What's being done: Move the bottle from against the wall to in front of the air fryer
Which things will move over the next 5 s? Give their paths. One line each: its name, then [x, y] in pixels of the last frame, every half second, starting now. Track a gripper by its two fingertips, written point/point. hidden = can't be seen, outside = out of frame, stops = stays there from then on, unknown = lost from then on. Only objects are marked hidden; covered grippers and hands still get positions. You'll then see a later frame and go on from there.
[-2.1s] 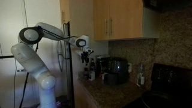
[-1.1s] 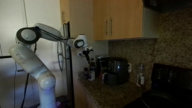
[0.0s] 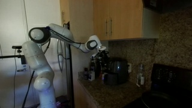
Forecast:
gripper: [107, 66]/[109, 63] [111, 67]/[112, 63] [129, 70]/[128, 66] [133, 66]/[131, 63] [135, 61]/[132, 59] [135, 66]/[132, 64] [138, 67]/[135, 65] [139, 67]/[137, 66] [141, 67]/[139, 65] [144, 67]/[142, 65] [145, 68]/[144, 66]

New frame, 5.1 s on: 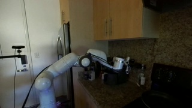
clear glass bottle with white label: [142, 77] [141, 77] [140, 77] [138, 77] [131, 78] [123, 79] [114, 77] [112, 77] [110, 78] [106, 78] [98, 75]
gripper: [145, 68]/[144, 67] [145, 68]/[145, 67] [146, 67]/[145, 67] [143, 68]/[142, 67] [137, 68]/[135, 68] [127, 70]/[125, 69] [117, 68]/[116, 67] [114, 65]/[112, 65] [114, 69]/[113, 68] [109, 68]/[107, 68] [99, 66]/[98, 66]

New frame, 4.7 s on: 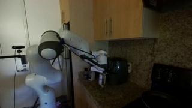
clear glass bottle with white label: [102, 76] [94, 74] [97, 66] [99, 65] [99, 68] [101, 68] [101, 69] [101, 71] [99, 72] stops
gripper: [105, 67]/[103, 67] [97, 66]/[95, 65] [102, 59]/[100, 58] [103, 57]/[102, 57] [103, 60]/[101, 59] [103, 58]/[102, 58] [104, 60]/[102, 59] [103, 62]/[102, 62] [101, 62]/[100, 62] [100, 63]/[98, 63] [100, 63]/[98, 63]

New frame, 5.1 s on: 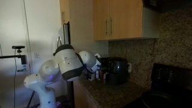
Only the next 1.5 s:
gripper: [99, 63]/[98, 63] [100, 63]/[97, 63] [101, 63]/[96, 62] [104, 61]/[98, 62]

